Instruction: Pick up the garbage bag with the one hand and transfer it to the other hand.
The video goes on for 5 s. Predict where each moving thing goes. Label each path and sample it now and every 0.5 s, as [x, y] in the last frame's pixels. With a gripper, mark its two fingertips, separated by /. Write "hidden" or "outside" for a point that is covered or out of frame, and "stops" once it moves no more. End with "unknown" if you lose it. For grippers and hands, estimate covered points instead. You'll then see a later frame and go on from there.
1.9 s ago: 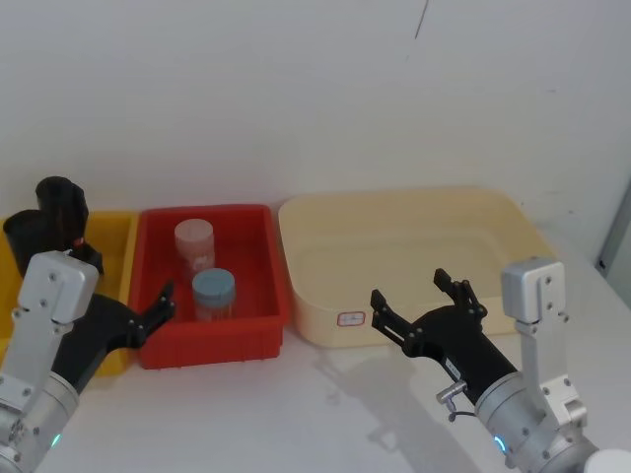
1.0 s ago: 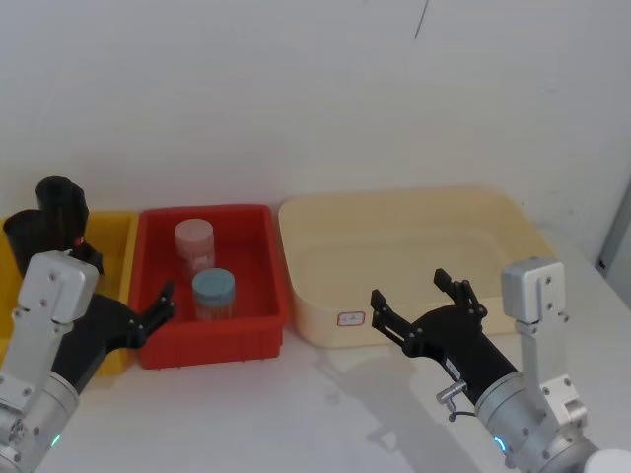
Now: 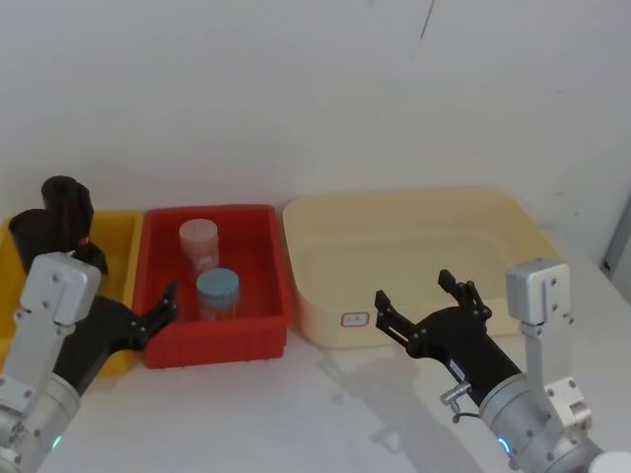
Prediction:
black garbage bag roll: [43, 270] [43, 270] [43, 270] [43, 270] [43, 270] [43, 270] [37, 268] [33, 267] [34, 268] [55, 243] [80, 211]
robot's left gripper: [105, 256]/[173, 285] [62, 286]/[133, 313] [4, 293]/[79, 314] outside/[62, 288] outside/[67, 269] [3, 235]/[71, 252] outside/[54, 250] [10, 240]/[45, 249] [16, 244]/[46, 252] [28, 221]/[55, 232] [44, 179]/[71, 193]

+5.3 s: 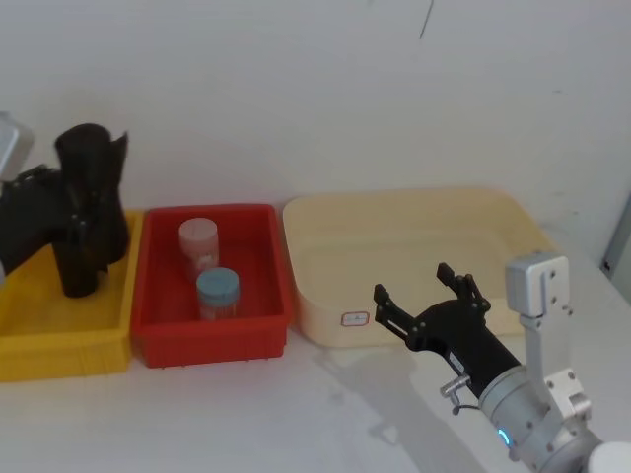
black garbage bag roll: [96, 192] [143, 165] [184, 154] [222, 159] [256, 164] [277, 169] [290, 174] [297, 176] [300, 176] [303, 175] [316, 173]
robot's left gripper: [86, 163]/[112, 179] [136, 133]/[160, 149] [173, 126]/[195, 142] [217, 133]/[237, 149] [247, 135]/[266, 150] [268, 140]/[287, 154] [282, 147]/[301, 161] [289, 147]/[308, 160] [293, 147]/[311, 159] [293, 145]/[315, 160] [281, 139]/[323, 168]
robot's right gripper: [374, 284]/[435, 262] [358, 255]/[417, 228] [329, 244]/[385, 213] [307, 235]/[361, 206] [292, 235]/[346, 210] [281, 226]/[336, 203] [279, 212]/[334, 189] [271, 215]/[326, 192] [272, 214]/[314, 197] [277, 212]/[307, 199] [293, 202]/[324, 191]

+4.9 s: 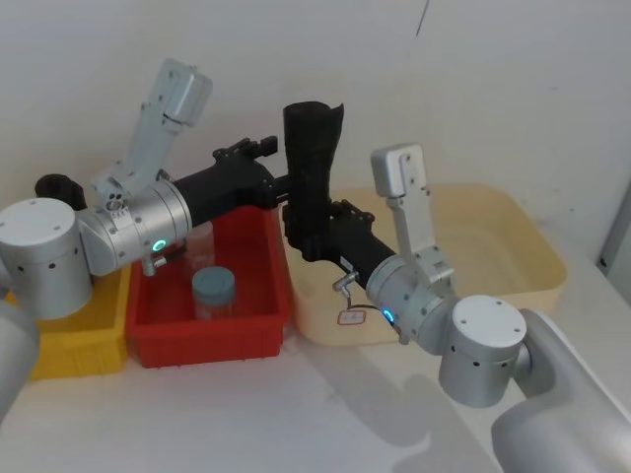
black garbage bag roll: [310, 172] [340, 177] [359, 233] [341, 257] [336, 259] stops
robot's left gripper: [285, 140]/[323, 166] [243, 138]/[293, 167] [177, 129]/[234, 154] [132, 120]/[195, 144] [123, 122]/[187, 145] [137, 166]/[195, 186] [146, 188]/[202, 206] [148, 194]/[203, 212] stops
robot's right gripper: [287, 205]/[318, 194] [316, 203]/[347, 194] [344, 229]/[375, 221] [346, 243]/[398, 229] [346, 245]/[398, 230] [319, 247]/[371, 226] [285, 257]/[336, 234] [251, 270]/[301, 245] [226, 271]/[276, 241] [212, 266]/[262, 231] [199, 272]/[248, 238]

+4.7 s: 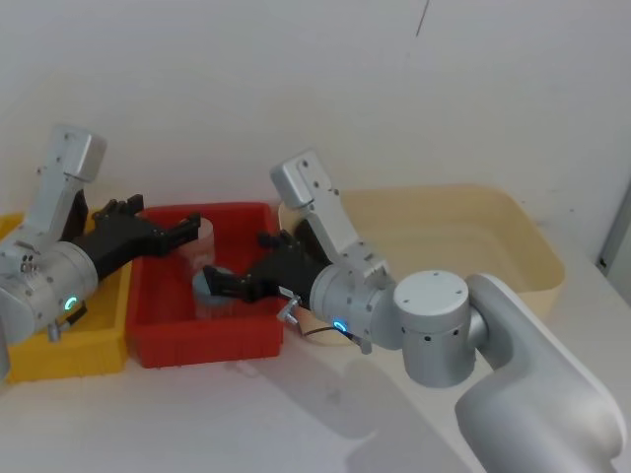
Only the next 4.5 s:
toothpick jar with blue lid: [214, 297] [214, 297] [214, 297] [214, 297] [214, 293] [237, 266] [282, 235] [310, 239] [325, 266] [334, 283]
robot's right gripper: [206, 267]/[256, 233] [196, 278]/[245, 244] [189, 295]/[236, 260] [185, 296]/[229, 263] [191, 285]/[223, 263] [215, 246]/[248, 228] [267, 194]/[302, 183] [289, 205]/[337, 191] [282, 191]/[335, 177] [276, 193]/[330, 177]

